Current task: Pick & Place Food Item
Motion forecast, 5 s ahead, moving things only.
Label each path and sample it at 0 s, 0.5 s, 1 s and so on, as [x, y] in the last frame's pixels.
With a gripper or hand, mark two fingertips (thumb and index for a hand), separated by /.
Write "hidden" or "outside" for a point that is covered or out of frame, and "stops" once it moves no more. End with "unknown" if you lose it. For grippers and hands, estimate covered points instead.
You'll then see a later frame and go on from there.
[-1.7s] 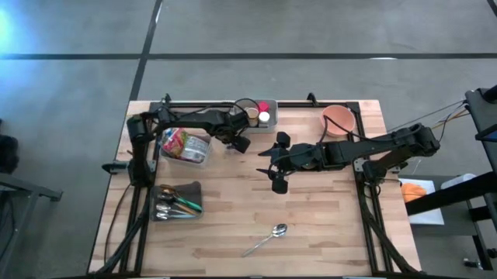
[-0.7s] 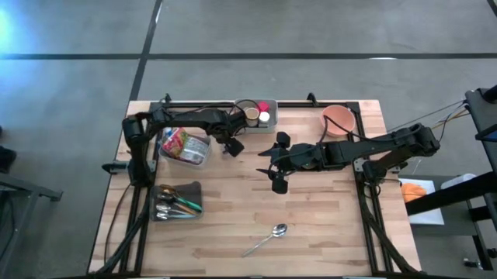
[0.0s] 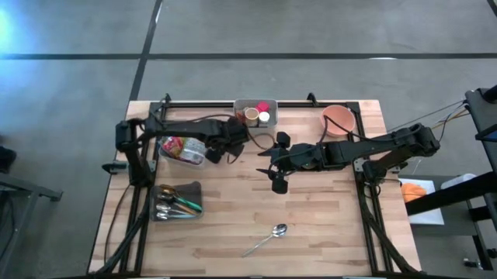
gray bin of snack packets: [183, 148] [181, 147] [179, 146] [179, 148] [175, 157] [173, 159] [173, 155] stops
robot's left gripper: [230, 136]/[225, 144] [222, 142]/[214, 148] [219, 149]/[210, 153] [222, 153]/[213, 157] [228, 152]/[220, 156] [228, 149]/[220, 154] [230, 150]/[223, 155] [236, 161]/[231, 169] [241, 166]/[239, 175] [241, 168]/[240, 178] [241, 170]/[241, 179]
robot's right gripper: [257, 170]/[258, 157] [257, 170]/[258, 157] [257, 170]/[258, 156] [257, 170]/[258, 157] [257, 170]/[258, 157] [257, 170]/[258, 157] [257, 170]/[258, 157] [257, 170]/[258, 157] [257, 170]/[258, 157] [255, 169]/[257, 156] [267, 178]/[269, 166]

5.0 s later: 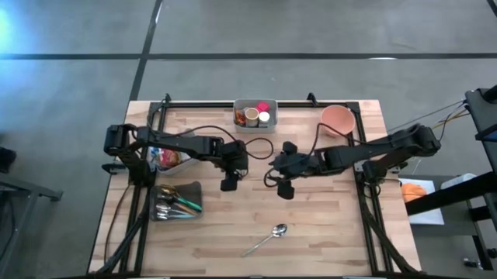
small clear spice jar: [241, 171] [247, 170] [250, 170] [252, 169] [253, 169] [254, 169] [256, 165] [267, 140] [273, 111] [271, 99] hidden
robot's left gripper: [241, 170]/[241, 179] [248, 166]/[247, 176] [250, 166]/[249, 176] [251, 166]/[250, 176] [252, 167]/[251, 177] [253, 168]/[251, 177] [253, 167]/[253, 177] [246, 158]/[247, 167] [237, 147]/[236, 157] [224, 143]/[225, 153] [214, 145]/[214, 156]
robot's right gripper: [267, 178]/[269, 166] [261, 174]/[264, 163] [252, 172]/[255, 161] [251, 175]/[254, 165] [251, 174]/[254, 163] [252, 172]/[254, 165] [253, 171]/[255, 163] [265, 142]/[268, 136] [274, 112]/[279, 107] [267, 99]/[272, 94] [267, 101]/[271, 96]

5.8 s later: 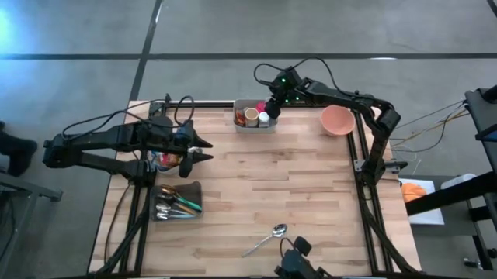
human hand: outside outside outside outside [297, 272]/[304, 267] [296, 271]/[300, 263] [292, 270]/[295, 262] [293, 271]/[296, 262] [296, 273]/[299, 262] [299, 274]/[302, 261] outside
robot's right gripper: [266, 106]/[270, 101] [266, 109]/[270, 104] [268, 110]/[272, 105] [270, 113]/[273, 107] [269, 118]/[269, 110] [270, 120]/[269, 113] [270, 122]/[270, 116] [269, 124]/[269, 114] [268, 122]/[269, 111] [272, 118]/[275, 106] [271, 136]/[273, 122]

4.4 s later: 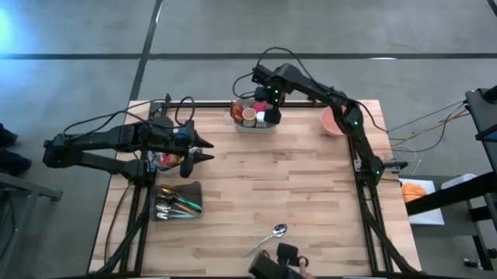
robot's left gripper: [214, 147]/[214, 157] [213, 147]/[214, 158] [224, 153]/[226, 161] [236, 168]/[239, 174] [242, 201]/[244, 211] [249, 218]/[252, 228] [254, 228]/[257, 238] [261, 231]/[265, 241] [259, 234]/[263, 244] [257, 238]/[261, 247] [255, 234]/[259, 244]
robot's right gripper: [270, 117]/[272, 105] [271, 133]/[273, 120] [272, 154]/[277, 139] [276, 172]/[281, 157] [282, 170]/[286, 156] [284, 169]/[289, 155] [292, 165]/[299, 153] [292, 168]/[300, 156] [294, 173]/[302, 160] [296, 181]/[303, 169] [295, 193]/[299, 178]

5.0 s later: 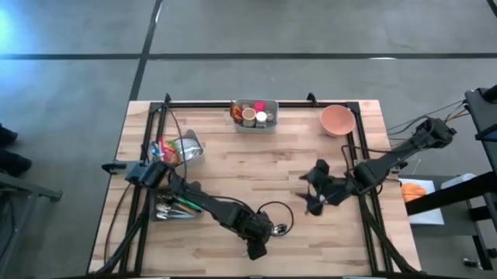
metal spoon: [267, 239] [267, 239] [267, 239] [267, 239] [266, 239] [259, 231] [250, 221] [246, 213] [244, 207] stops
robot's left gripper: [255, 234]/[259, 244] [248, 232]/[250, 243] [240, 224]/[241, 236] [225, 213]/[227, 224] [223, 209]/[225, 220] [228, 212]/[231, 221] [231, 218]/[233, 226] [232, 221]/[233, 230] [234, 222]/[235, 227] [234, 223]/[234, 223] [237, 219]/[237, 219]
robot's right gripper: [295, 193]/[299, 178] [290, 228]/[286, 212] [277, 246]/[270, 231] [269, 240]/[266, 233] [268, 233]/[268, 232] [264, 220]/[264, 220] [255, 216]/[255, 216] [250, 205]/[250, 204] [247, 201]/[247, 201] [249, 202]/[248, 201] [248, 206]/[245, 195]

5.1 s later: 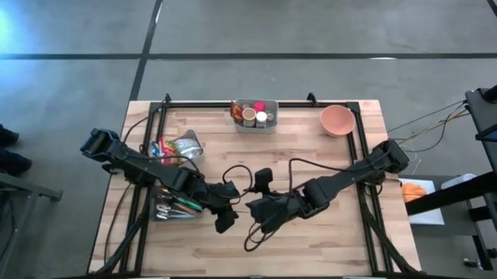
metal spoon: [245, 203] [249, 199] [251, 177] [256, 174] [259, 174] [259, 177] [259, 177] [256, 180] [252, 184] [247, 191] [245, 195]
robot's left gripper: [238, 217]/[238, 217] [236, 207]/[236, 207] [237, 187]/[237, 187] [240, 182]/[240, 182] [243, 182]/[243, 182] [245, 186]/[245, 186] [245, 186]/[245, 186] [245, 186]/[245, 186] [242, 192]/[242, 193] [240, 191]/[240, 199] [240, 194]/[239, 202]
robot's right gripper: [246, 204]/[245, 191] [253, 206]/[254, 193] [274, 203]/[281, 192] [276, 211]/[274, 198] [263, 193]/[263, 181] [258, 184]/[257, 172] [251, 183]/[251, 172] [251, 178]/[251, 178] [246, 183]/[246, 183] [242, 191]/[242, 190] [242, 196]/[242, 196]

